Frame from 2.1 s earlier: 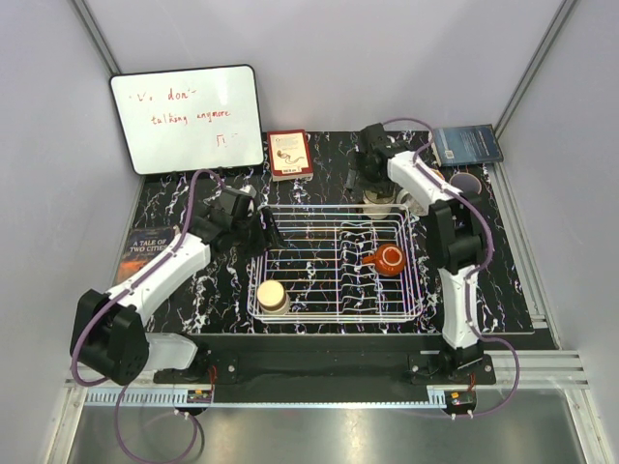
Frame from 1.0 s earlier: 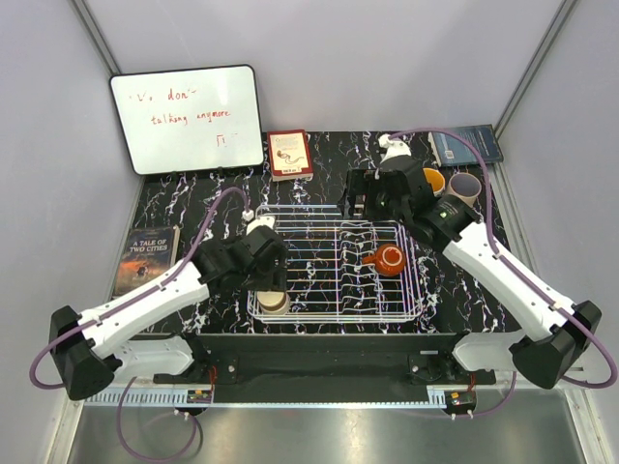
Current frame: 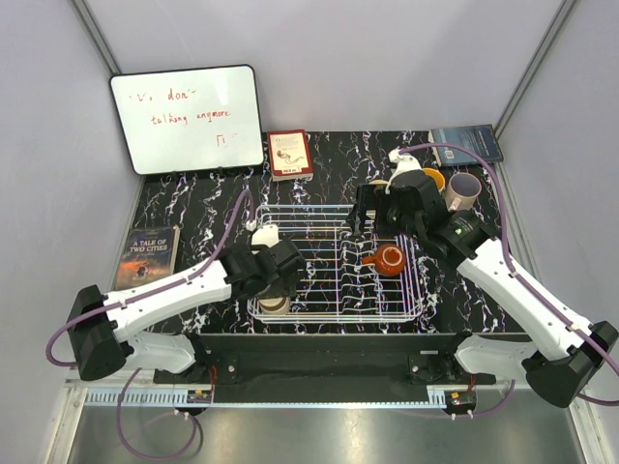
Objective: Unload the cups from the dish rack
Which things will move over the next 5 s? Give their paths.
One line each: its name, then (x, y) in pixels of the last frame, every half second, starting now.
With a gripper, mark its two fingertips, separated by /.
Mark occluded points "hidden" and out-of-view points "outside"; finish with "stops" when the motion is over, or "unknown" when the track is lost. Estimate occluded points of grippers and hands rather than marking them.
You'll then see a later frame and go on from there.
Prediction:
cream cup with brown band: (274, 298) (277, 300) (287, 291) (307, 257) (315, 238) (326, 227) (327, 227) (331, 216) (343, 171) (342, 179) (341, 189)
left gripper: (293, 296)/(263, 299) (292, 299)/(266, 303) (300, 289)/(278, 297) (312, 253)/(303, 270) (313, 238)/(299, 251) (319, 227)/(310, 239) (320, 229)/(311, 240) (320, 228)/(309, 239) (306, 234)/(289, 244) (285, 249)/(271, 258) (284, 254)/(270, 261)
right gripper: (352, 230)/(373, 233) (352, 232)/(373, 235) (352, 232)/(373, 236) (353, 226)/(372, 234) (343, 209)/(363, 230) (331, 216)/(356, 234) (321, 221)/(342, 235) (323, 214)/(338, 225) (331, 171)/(347, 178) (329, 175)/(343, 178) (328, 186)/(341, 186)

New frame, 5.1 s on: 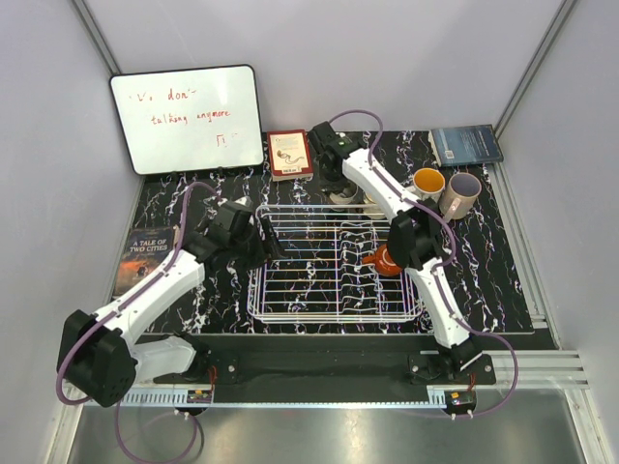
left gripper: (286, 254)/(271, 261) (287, 254)/(272, 261) (288, 252)/(273, 259) (314, 244)/(303, 252) (369, 248)/(356, 262) (399, 245)/(380, 266) (415, 257)/(394, 279) (413, 255)/(395, 276) (409, 251)/(395, 271) (408, 248)/(394, 268) (406, 243)/(391, 265)
right gripper: (328, 188)/(340, 188) (326, 195)/(341, 194) (319, 188)/(345, 190) (352, 170)/(374, 174) (383, 210)/(403, 215) (397, 215)/(418, 222) (400, 218)/(421, 226) (402, 219)/(423, 228) (402, 219)/(424, 228) (404, 219)/(426, 228) (408, 218)/(431, 226)

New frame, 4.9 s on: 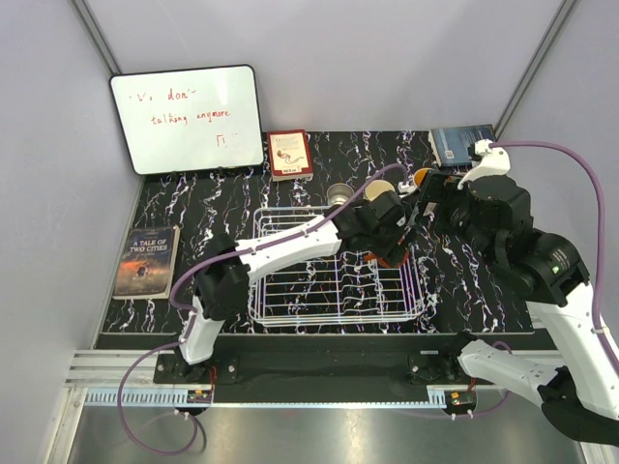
red-orange mug: (390, 253) (370, 250) (356, 254) (349, 248) (344, 235) (346, 232) (346, 233) (345, 229) (344, 226) stops
left gripper: (406, 245)/(392, 266) (385, 243)/(372, 262) (368, 251)/(355, 263) (356, 246)/(343, 254) (344, 230)/(333, 242) (339, 225)/(330, 241) (339, 224)/(331, 242) (339, 219)/(331, 238) (337, 215)/(329, 235) (335, 215)/(327, 235) (333, 211)/(326, 232)
right gripper: (408, 218)/(431, 226) (403, 223)/(425, 230) (398, 228)/(420, 233) (395, 229)/(416, 235) (385, 227)/(403, 237) (370, 221)/(386, 238) (355, 217)/(377, 239) (350, 221)/(372, 241) (344, 222)/(368, 241) (341, 218)/(364, 237) (340, 215)/(363, 233)

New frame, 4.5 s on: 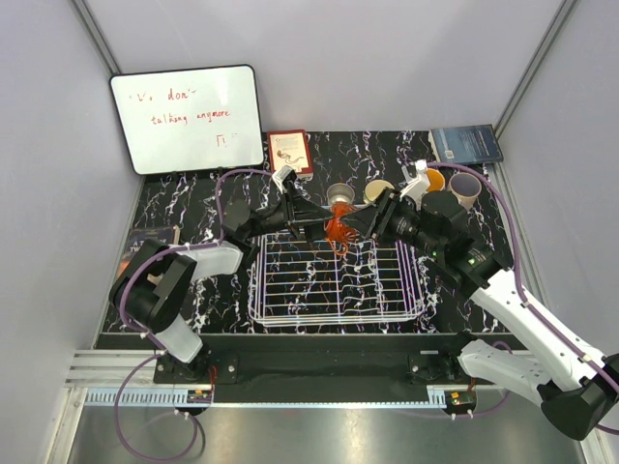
red-orange mug: (342, 224) (342, 221) (341, 217) (341, 213) (345, 215) (347, 227) (346, 232) (346, 241) (350, 254) (351, 261) (352, 262)
left gripper: (335, 215)/(327, 235) (333, 211)/(326, 231) (331, 207)/(325, 227) (331, 201)/(325, 223) (337, 201)/(327, 223) (343, 210)/(330, 230) (343, 214)/(330, 232) (346, 226)/(329, 242) (352, 242)/(330, 252) (357, 251)/(334, 258) (355, 260)/(336, 265)
right gripper: (340, 218)/(364, 237) (340, 215)/(363, 233) (339, 211)/(363, 228) (339, 211)/(363, 228) (337, 221)/(360, 235) (328, 223)/(352, 236) (335, 219)/(359, 236) (348, 220)/(372, 242) (354, 223)/(378, 246) stops

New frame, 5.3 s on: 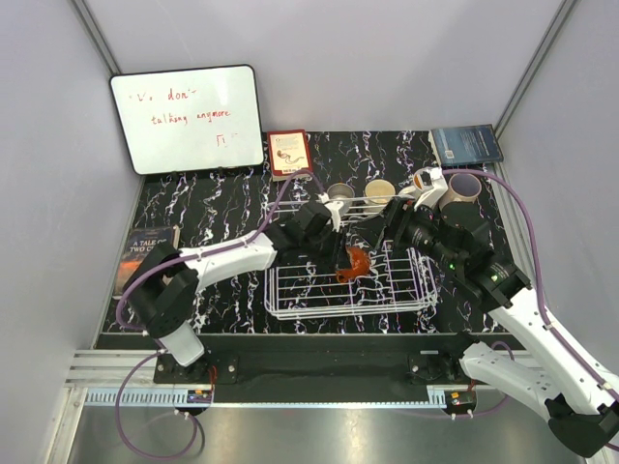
red-orange mug: (353, 262) (356, 260) (356, 260) (356, 260) (356, 260) (357, 260) (361, 258) (364, 257) (356, 242) (341, 214) (321, 204)
white wire dish rack: (348, 258) (351, 255) (351, 255) (351, 255) (351, 255) (352, 255) (357, 254) stops
left gripper: (351, 264)/(336, 269) (337, 262)/(328, 271) (335, 268)/(324, 279) (334, 273)/(320, 286) (337, 275)/(322, 288) (343, 273)/(328, 286) (349, 272)/(336, 281) (353, 271)/(340, 279) (347, 258)/(335, 266) (336, 233)/(326, 241) (327, 227)/(319, 234)
right gripper: (352, 226)/(374, 247) (352, 227)/(374, 248) (352, 228)/(374, 249) (351, 232)/(374, 253) (351, 237)/(373, 257) (351, 237)/(373, 257) (351, 240)/(373, 258) (352, 242)/(374, 260) (353, 238)/(375, 256) (356, 228)/(377, 248) (356, 209)/(379, 233)

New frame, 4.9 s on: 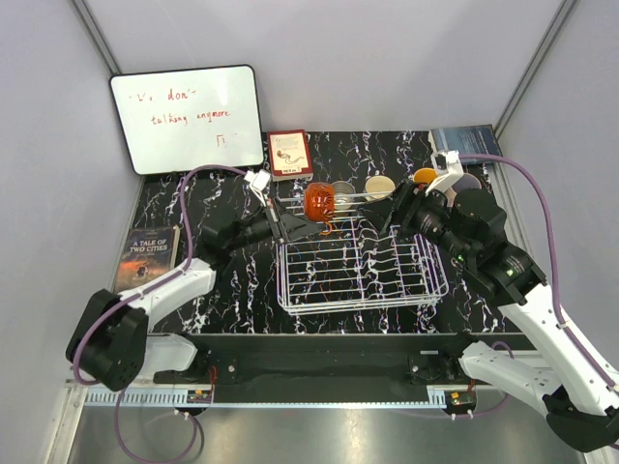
red-orange mug: (320, 203) (323, 209) (326, 214) (326, 211) (334, 210) (348, 197) (353, 179) (351, 157) (339, 144) (334, 153) (352, 158)
white wire dish rack: (359, 253) (359, 253) (359, 253) (359, 253) (359, 253) (359, 253) (359, 253) (345, 254) (337, 254) stops
left gripper: (327, 226)/(319, 233) (327, 233)/(319, 240) (328, 237)/(320, 244) (329, 236)/(321, 243) (335, 228)/(327, 238) (342, 218)/(331, 227) (334, 235)/(322, 241) (317, 260)/(305, 265) (310, 249)/(297, 260) (303, 237)/(292, 251) (297, 239)/(288, 253)
right gripper: (358, 209)/(380, 233) (344, 210)/(371, 231) (326, 210)/(350, 226) (314, 209)/(336, 221) (318, 208)/(340, 219) (330, 195)/(351, 208) (333, 175)/(352, 188) (334, 152)/(349, 163) (326, 142)/(339, 150) (323, 152)/(336, 157) (341, 155)/(354, 160)

